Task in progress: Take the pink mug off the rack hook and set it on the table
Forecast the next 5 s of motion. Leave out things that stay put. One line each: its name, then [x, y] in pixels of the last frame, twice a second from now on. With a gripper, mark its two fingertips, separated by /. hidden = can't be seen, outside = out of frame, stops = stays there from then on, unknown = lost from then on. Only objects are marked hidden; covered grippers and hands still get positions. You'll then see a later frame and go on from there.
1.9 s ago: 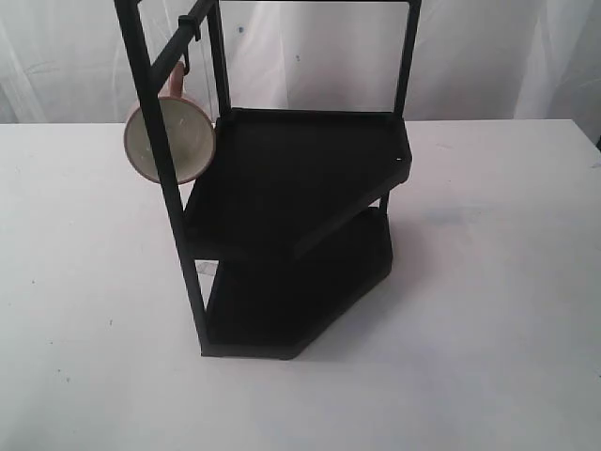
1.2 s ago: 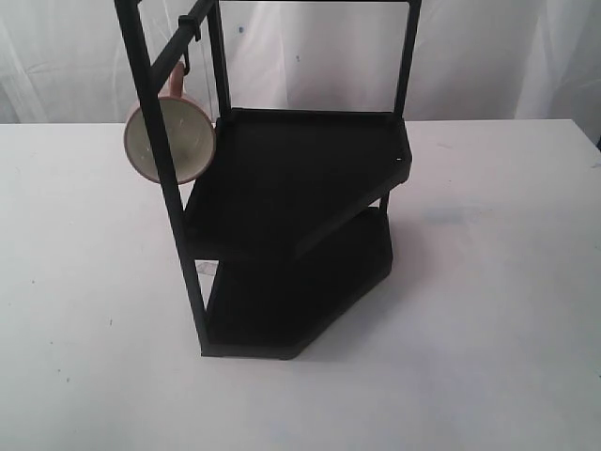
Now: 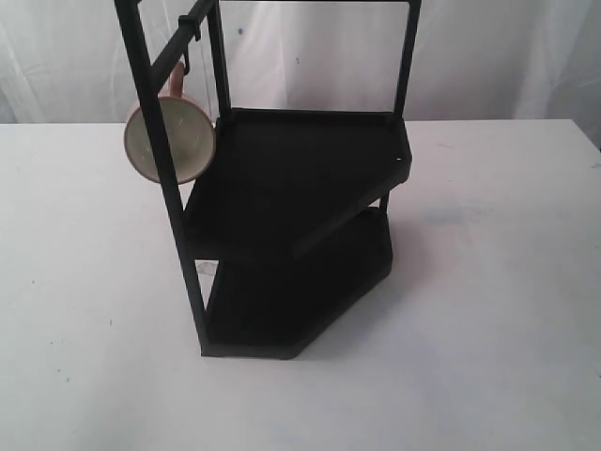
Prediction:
pink mug: [170, 135] [170, 135] [170, 135] [171, 135] [173, 133] [174, 133] [176, 131] [179, 122] [190, 109] [124, 157] [72, 183]
black shelf rack with hook: [280, 195] [280, 195] [280, 195] [280, 195] [280, 195] [280, 195] [282, 193] [296, 195] [336, 207] [344, 210] [344, 210]
robot's left gripper: outside outside [70, 122]/[98, 136] [100, 139]/[145, 149] [122, 128]/[164, 145] [123, 124]/[155, 137] [127, 140]/[176, 154] [137, 136]/[146, 137] [138, 112]/[148, 115] [67, 145]/[77, 150] [6, 172]/[18, 175]

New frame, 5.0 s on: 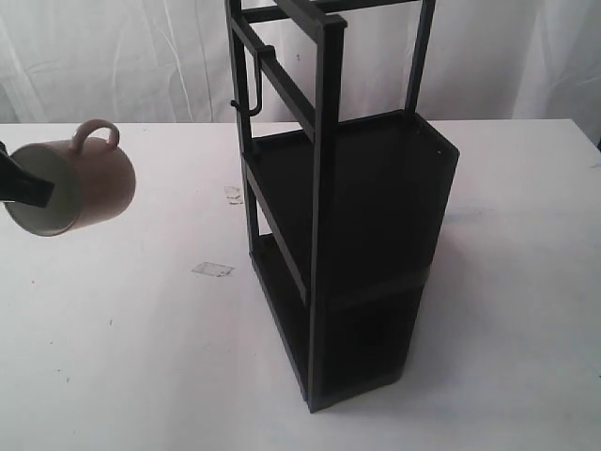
pink mug: [72, 183] [80, 221] [103, 272] [131, 284] [143, 277] [139, 281] [137, 284] [158, 281] [165, 278] [165, 278] [162, 286]
robot's left gripper: [6, 172]/[18, 175] [25, 223]/[36, 227] [56, 236]/[65, 240] [69, 268]/[78, 272] [91, 264]/[99, 267] [116, 290]/[124, 294] [93, 255]/[102, 261] [118, 254]/[126, 260] [125, 255]/[133, 260] [125, 254]/[133, 259] [123, 263]/[131, 269]

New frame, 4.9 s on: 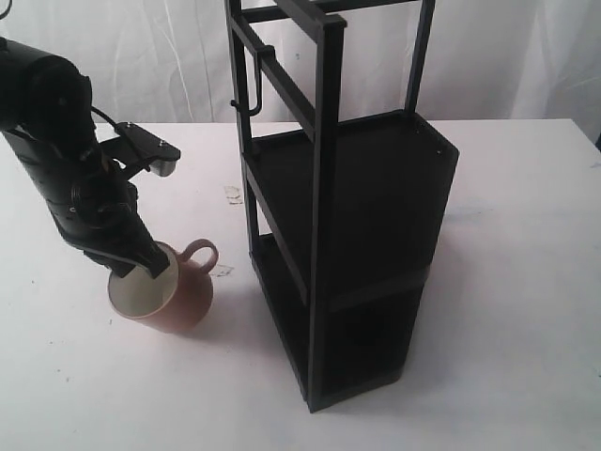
robot's left gripper: [123, 264]/[130, 269] [123, 264]/[130, 269] [123, 270]/[131, 275] [112, 262]/[146, 285] [92, 186]/[136, 210] outside outside stops

